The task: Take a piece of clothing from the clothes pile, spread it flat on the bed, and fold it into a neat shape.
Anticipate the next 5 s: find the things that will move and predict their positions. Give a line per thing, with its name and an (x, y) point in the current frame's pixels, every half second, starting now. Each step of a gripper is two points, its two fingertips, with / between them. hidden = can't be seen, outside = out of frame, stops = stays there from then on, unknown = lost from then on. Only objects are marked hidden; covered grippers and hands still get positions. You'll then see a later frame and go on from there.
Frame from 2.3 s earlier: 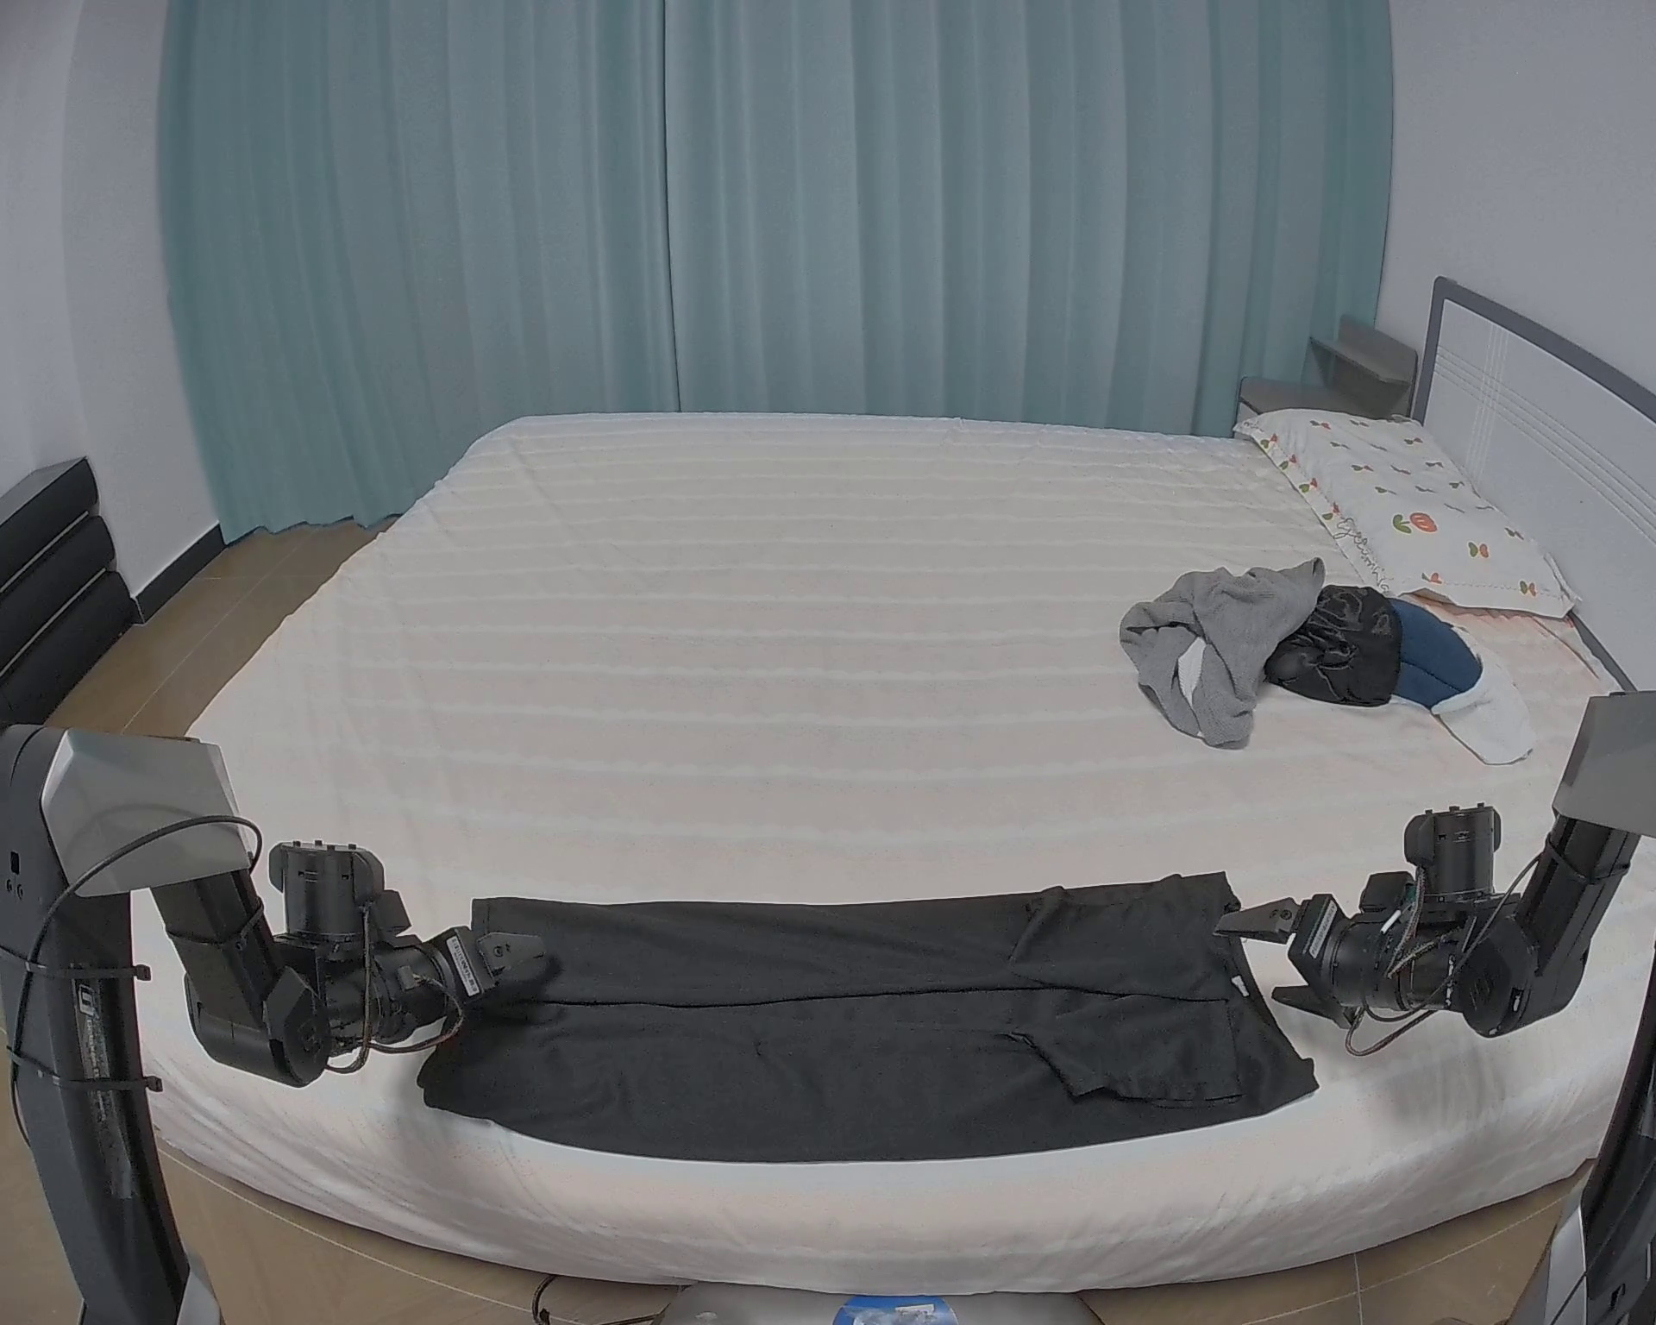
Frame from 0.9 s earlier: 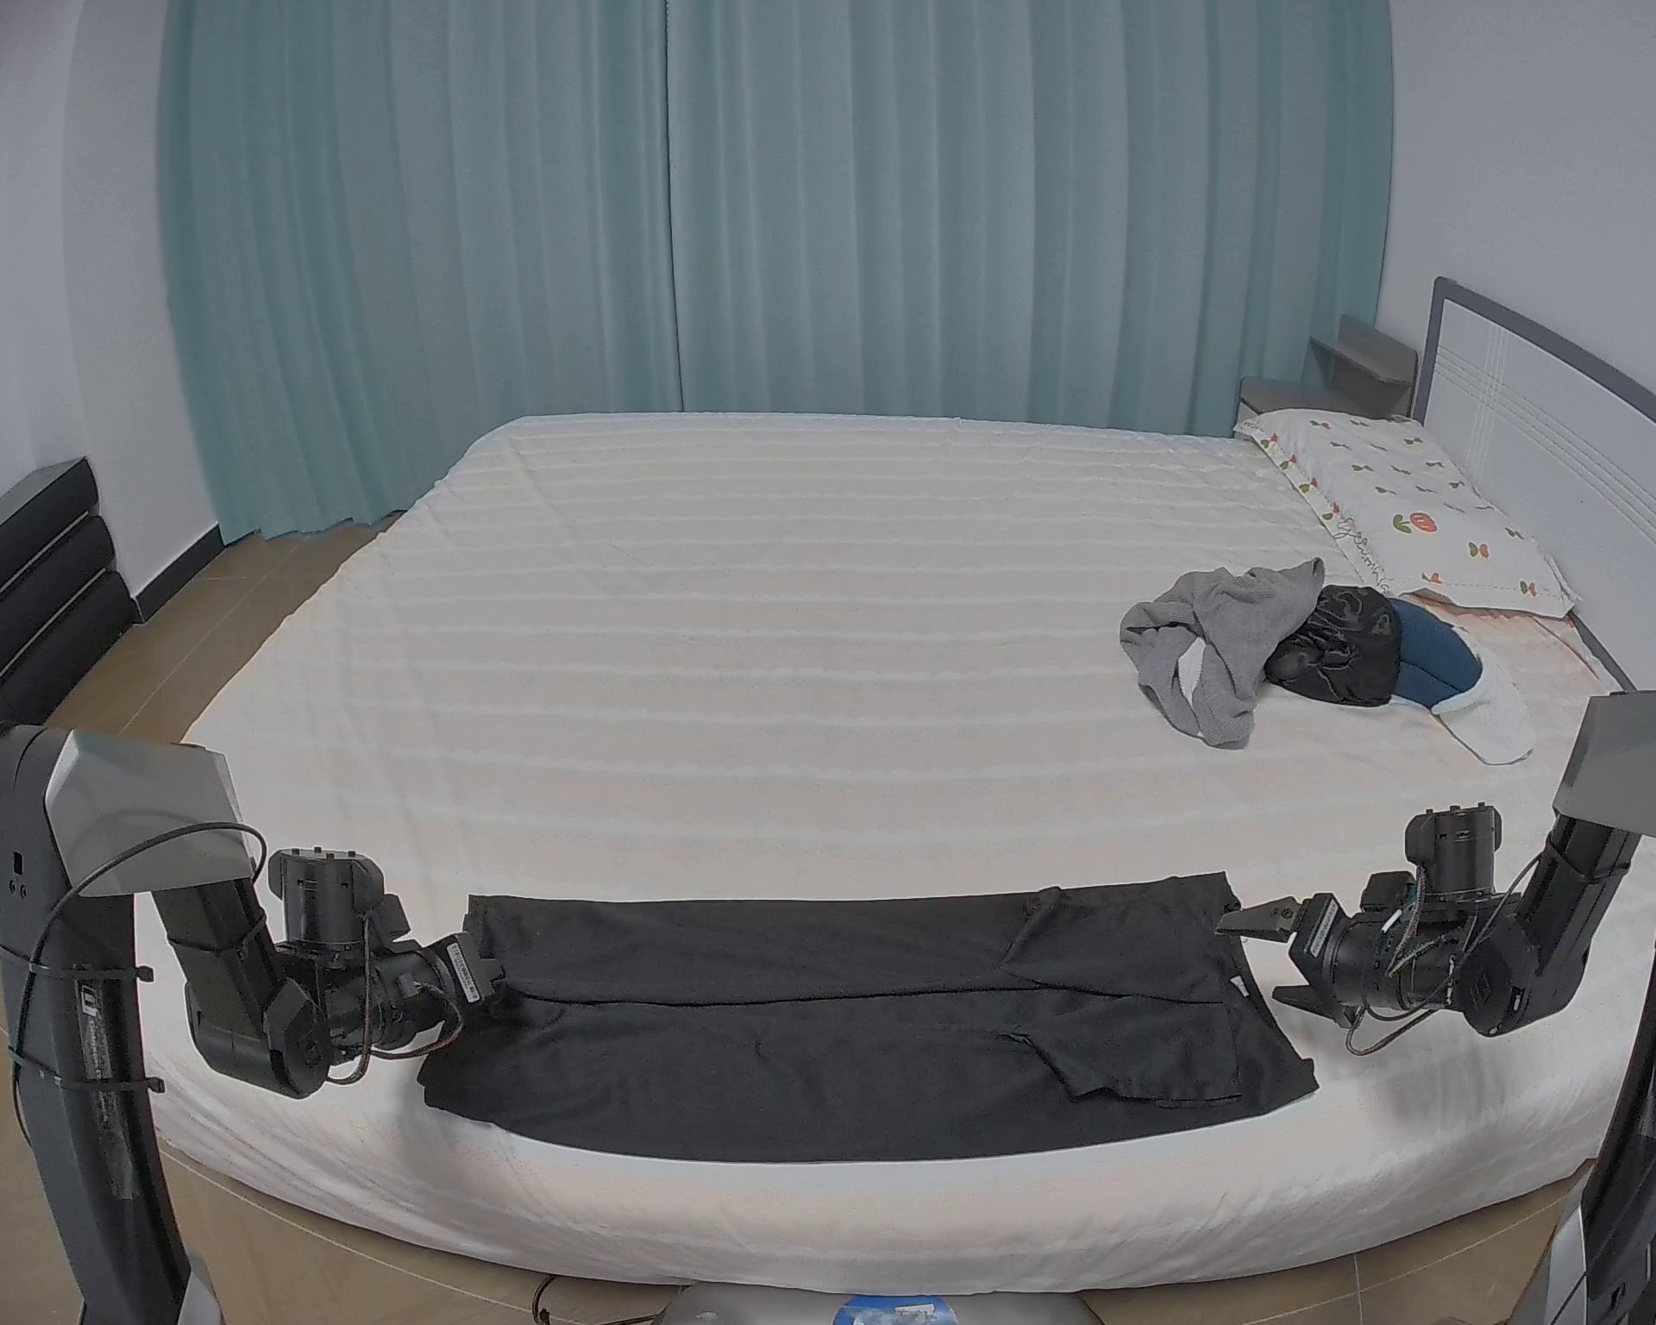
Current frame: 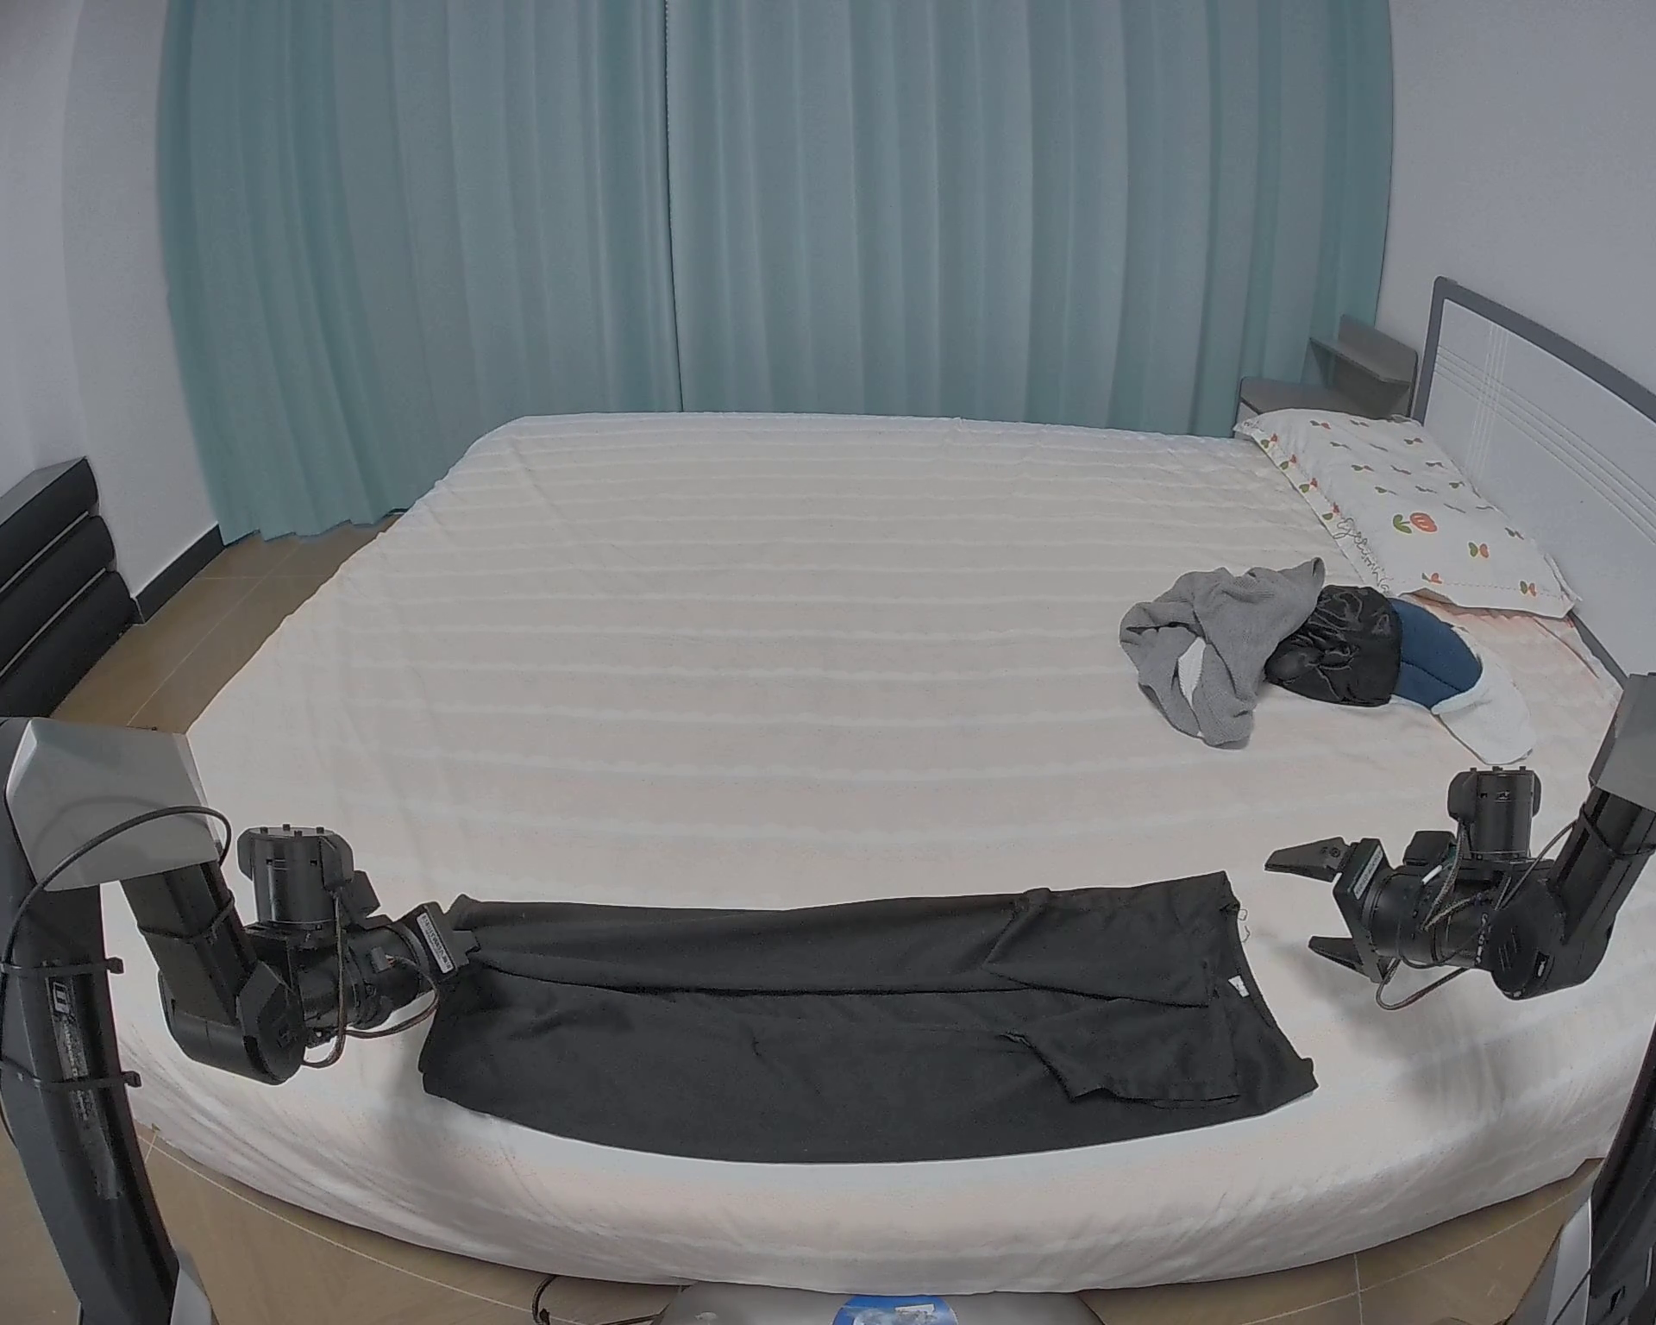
black trousers: (872, 1022) (869, 991) (864, 978) (807, 978) (746, 980) (690, 989) (664, 1002) (665, 1008) (668, 996) (674, 968) (709, 958)
robot's left gripper: (465, 943)/(470, 940) (468, 928)/(474, 924) (495, 911)/(500, 907) (506, 898)/(511, 894) (600, 867)/(608, 862) (688, 834)/(697, 830) (750, 855)/(758, 851) (715, 910)/(833, 856) (631, 960)/(737, 894) (561, 968)/(636, 877) (528, 951)/(585, 849)
robot's right gripper: (1273, 853)/(1314, 931) (1272, 856)/(1313, 934) (1269, 861)/(1310, 939) (1269, 864)/(1310, 941) (1265, 866)/(1307, 943) (1257, 871)/(1300, 948) (1252, 877)/(1295, 953) (1250, 879)/(1294, 955) (1250, 882)/(1294, 958) (1240, 888)/(1285, 963) (1213, 889)/(1263, 962)

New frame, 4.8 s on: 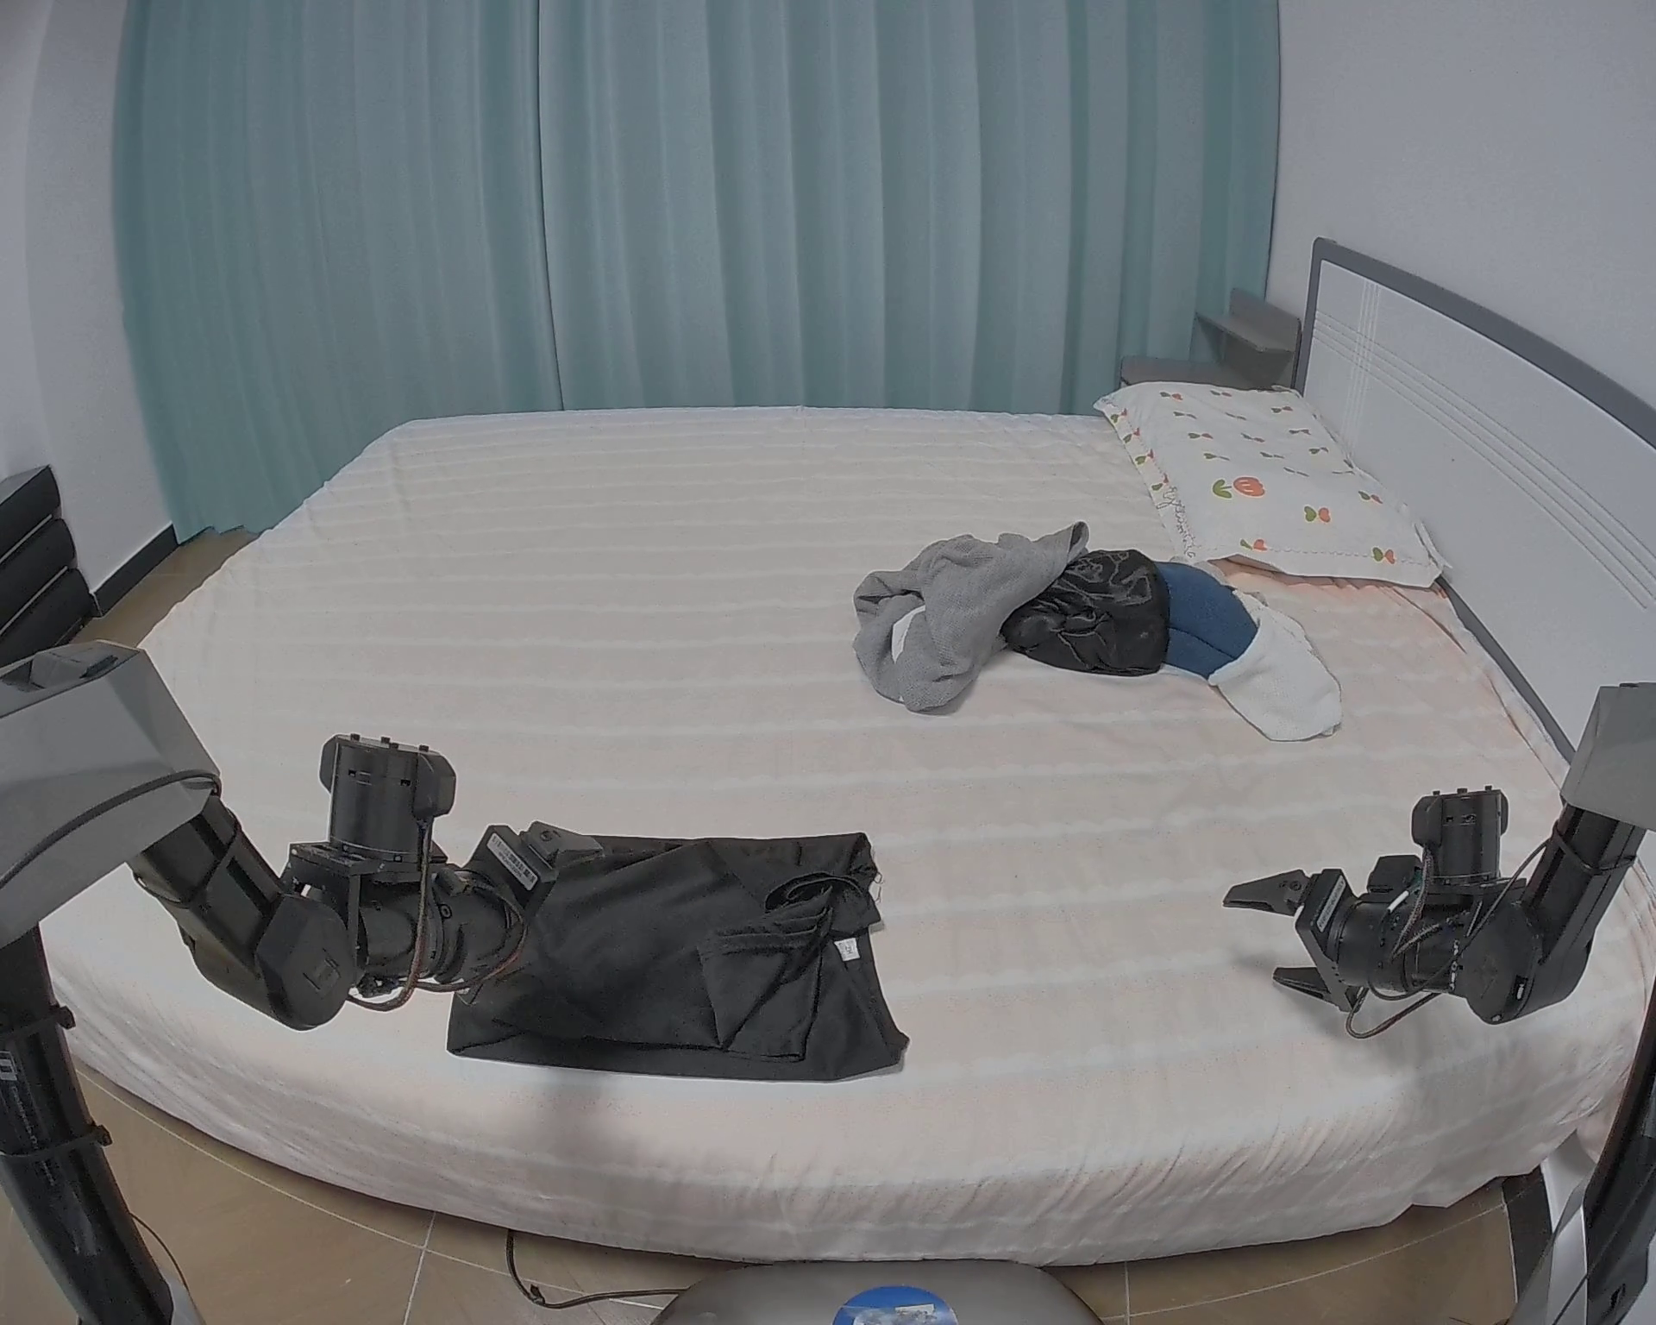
black trousers: (675, 958) (759, 959) (844, 960) (913, 970) stops
robot's left gripper: (534, 954)/(597, 854) (518, 950)/(568, 846) (505, 956)/(553, 852) (511, 969)/(562, 868) stops
robot's right gripper: (1232, 888)/(1279, 962) (1179, 887)/(1239, 956) (1082, 892)/(1165, 950) (1044, 936)/(1150, 964) (987, 937)/(1100, 957) (988, 960)/(1101, 973) (1088, 980)/(1200, 983) (1101, 947)/(1209, 962) (1037, 946)/(1133, 973) (1113, 985)/(1118, 986) (1145, 1013)/(1150, 1014)

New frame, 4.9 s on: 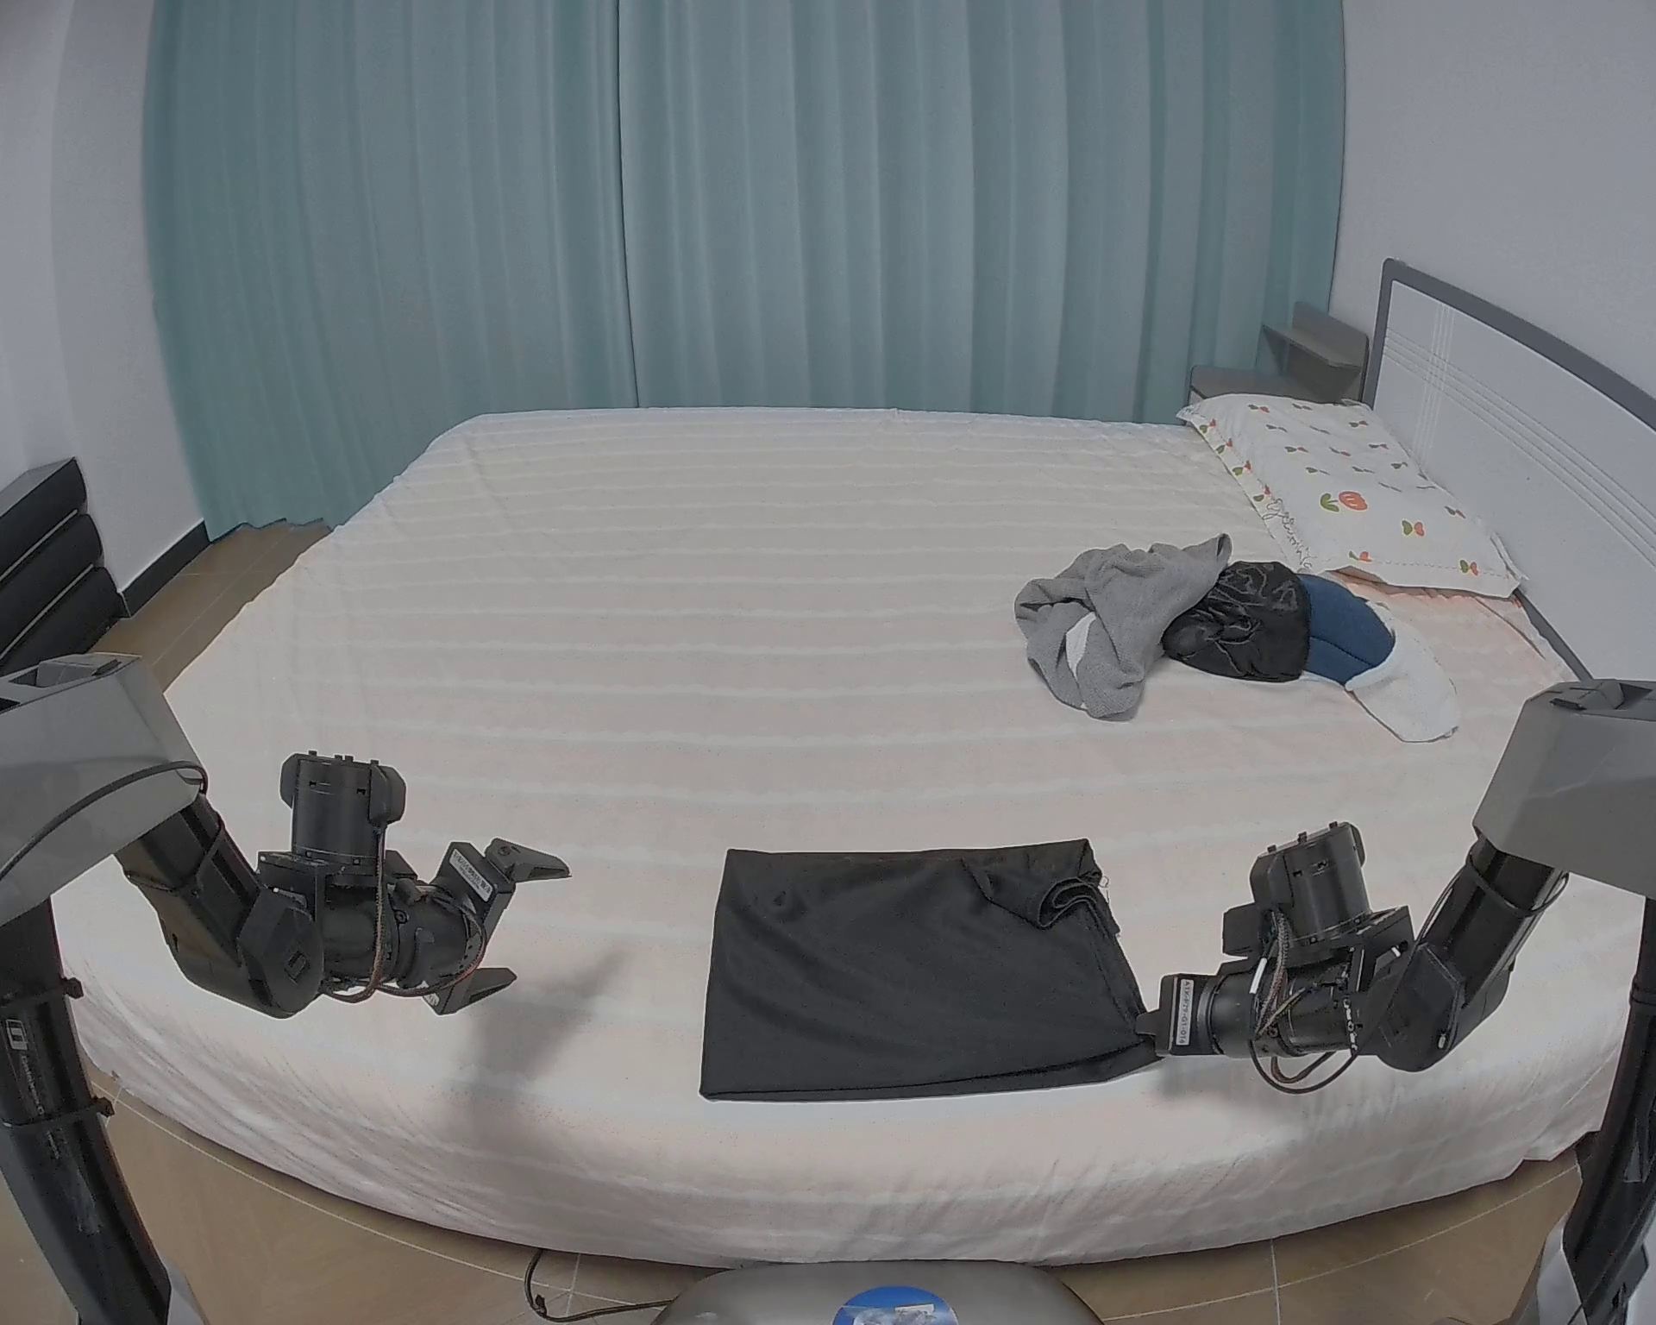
black trousers: (919, 973) (919, 973) (920, 987) (923, 1003) stops
robot's right gripper: (1143, 1010)/(1149, 1011) (1115, 1000)/(1182, 1002) (1009, 886)/(1096, 941) (963, 906)/(1048, 959) (1012, 815)/(1083, 874) (1053, 798)/(1117, 858) (1027, 824)/(1091, 877) (1087, 873)/(1090, 875) (1108, 869)/(1112, 872) (1117, 875)/(1121, 877) (1103, 853)/(1146, 889)

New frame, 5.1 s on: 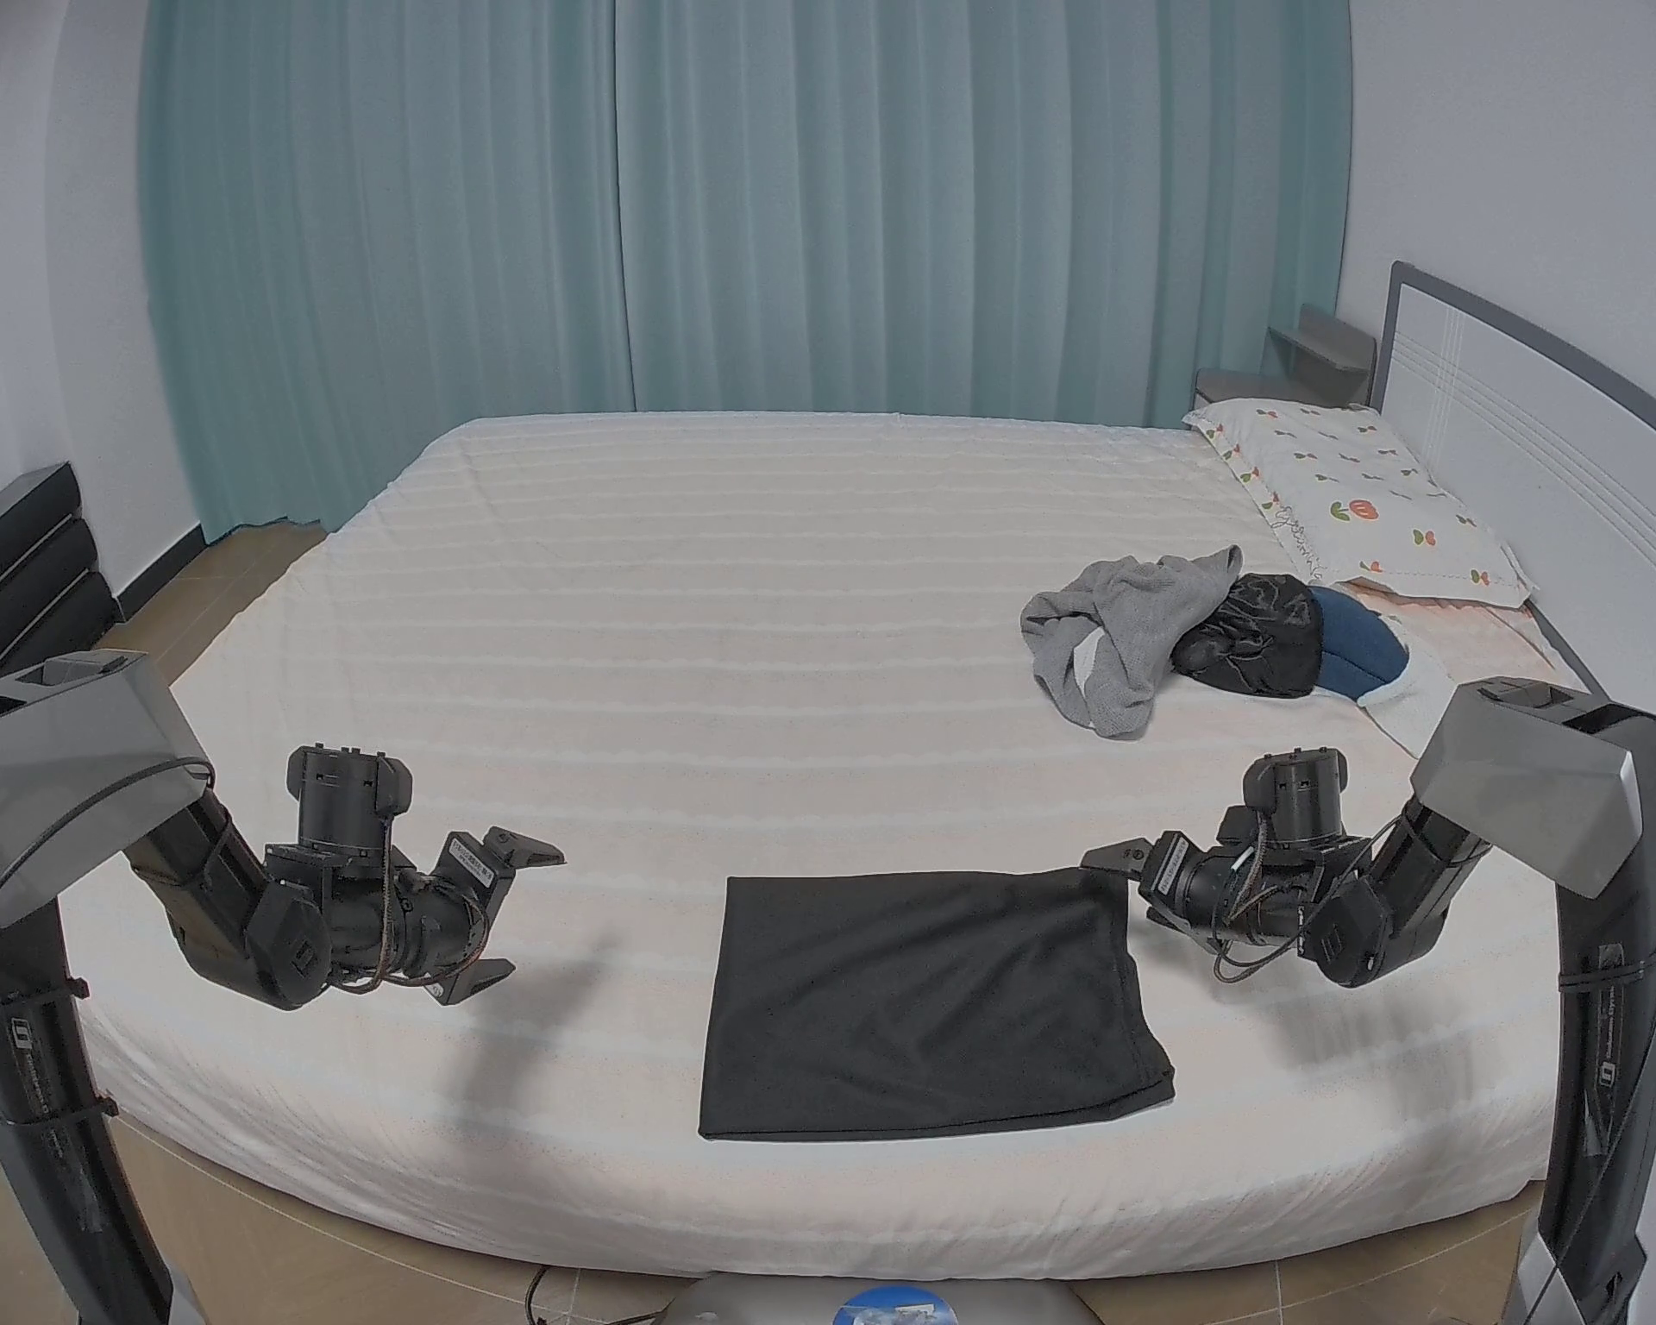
black trousers: (926, 1004) (926, 996) (924, 965) (924, 965) (928, 965) (931, 965) (933, 987) (934, 1003) stops
robot's right gripper: (1090, 849)/(1152, 900) (1102, 931)/(1168, 978) (1086, 974)/(1155, 1005) (1140, 1012)/(1145, 1013) (1159, 1023)/(1163, 1025) (1132, 1003)/(1198, 1022) (1108, 851)/(1167, 907) (1078, 823)/(1135, 878) (1107, 861)/(1110, 863) (1120, 858)/(1124, 861) (1103, 829)/(1153, 883)

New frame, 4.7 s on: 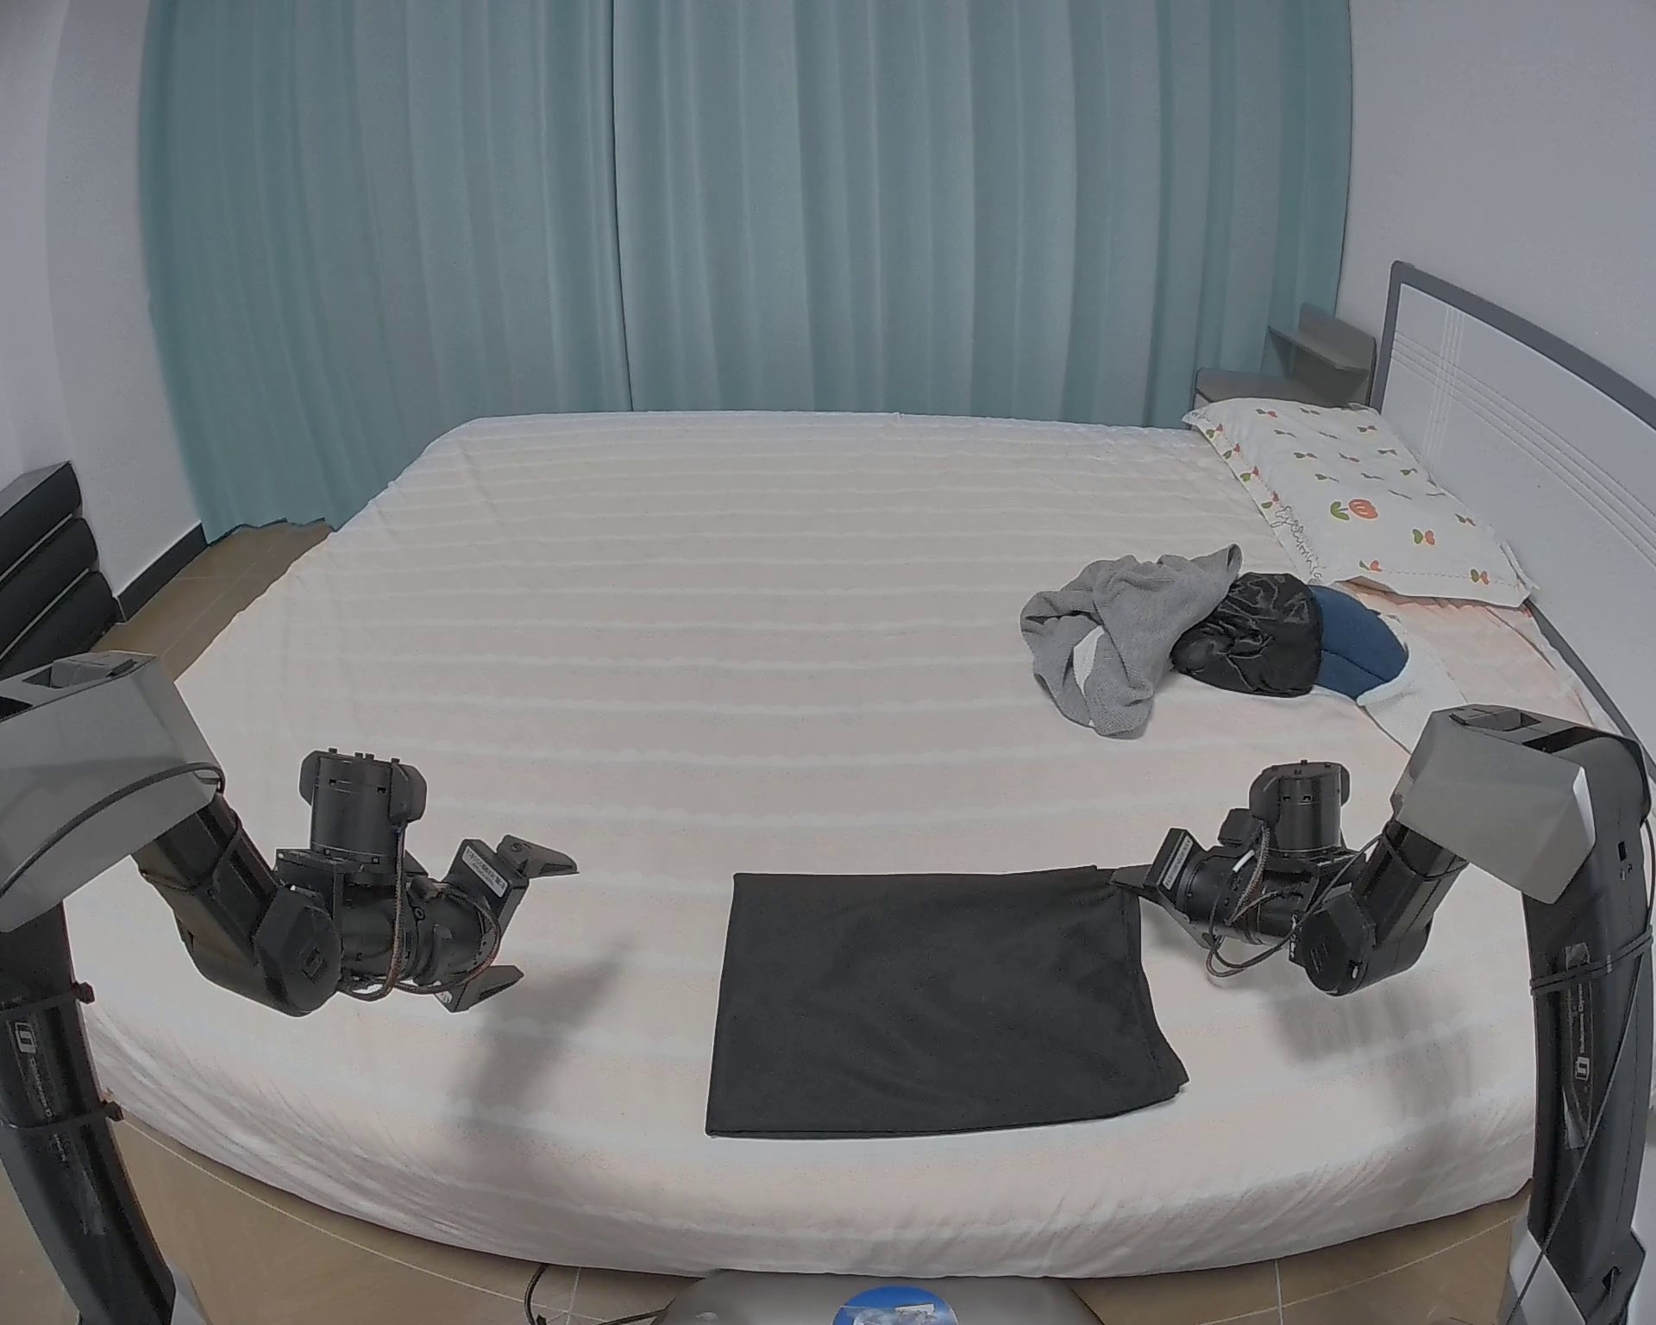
black trousers: (937, 1004) (937, 1002) (931, 958) (921, 952) (882, 959) (844, 965) (828, 968) stops
robot's left gripper: (519, 971)/(571, 869) (521, 970)/(574, 869) (523, 969)/(575, 868) (524, 967)/(576, 865) (528, 974)/(582, 873) (564, 977)/(647, 913) (594, 969)/(682, 924) (609, 952)/(695, 908) (640, 941)/(672, 924) (643, 932)/(648, 928) (639, 934)/(644, 930)
robot's right gripper: (1121, 863)/(1125, 868) (1132, 802)/(1180, 869) (1151, 781)/(1197, 851) (1152, 780)/(1198, 850) (1149, 788)/(1196, 858) (1138, 805)/(1186, 874) (1128, 811)/(1177, 879) stops

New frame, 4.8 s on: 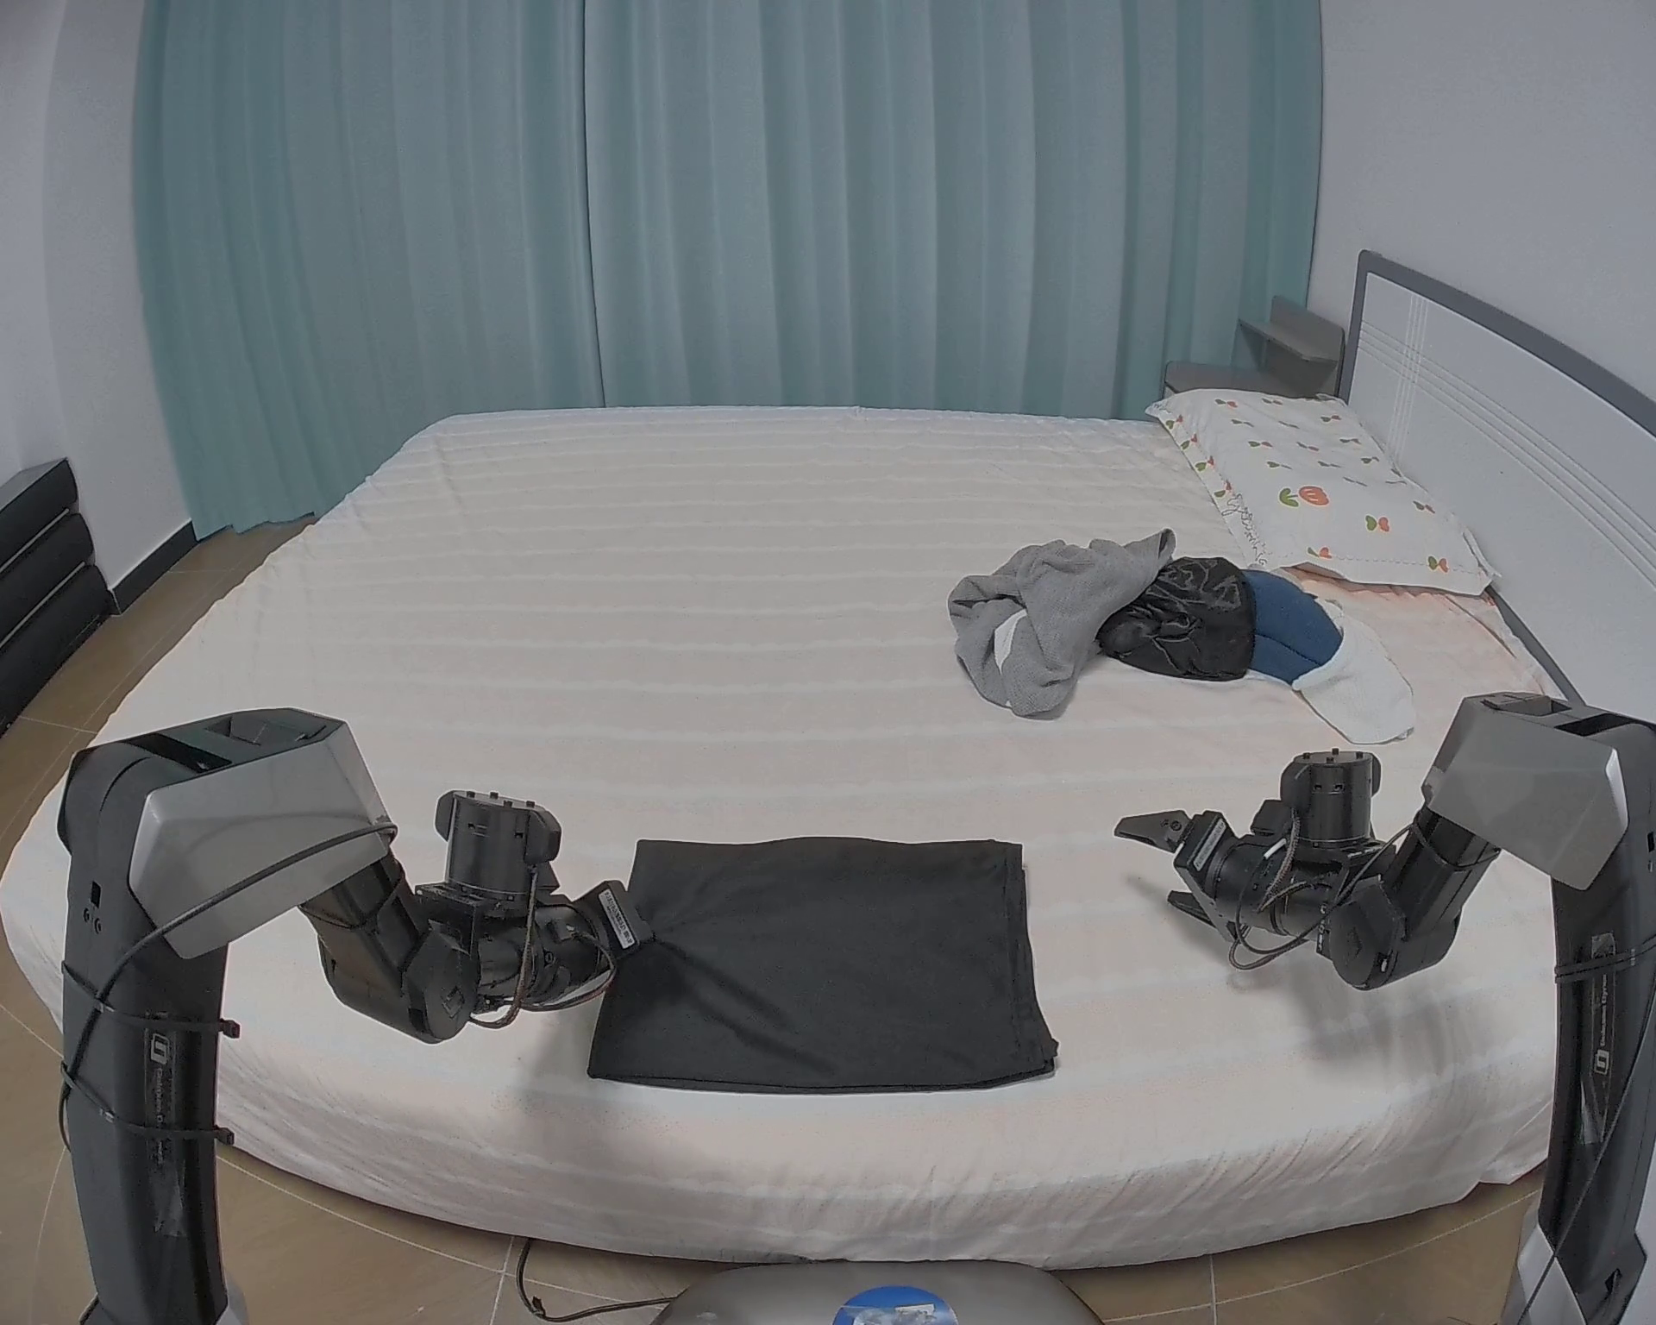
robot's left gripper: (641, 935)/(647, 932) (638, 932)/(644, 928) (633, 922)/(638, 918) (630, 922)/(635, 918) (627, 919)/(632, 915) (624, 919)/(629, 915) (622, 919)/(627, 915) (597, 938)/(649, 898) (565, 947)/(639, 876) (490, 904)/(561, 823) (409, 826)/(482, 731)
robot's right gripper: (1124, 817)/(1174, 885) (1124, 819)/(1174, 887) (1124, 819)/(1173, 887) (1123, 819)/(1173, 887) (1118, 821)/(1169, 888) (1118, 821)/(1169, 888) (1118, 821)/(1169, 888) (1118, 821)/(1169, 888) (1108, 829)/(1161, 895) (1109, 805)/(1170, 870) (1187, 741)/(1259, 800)

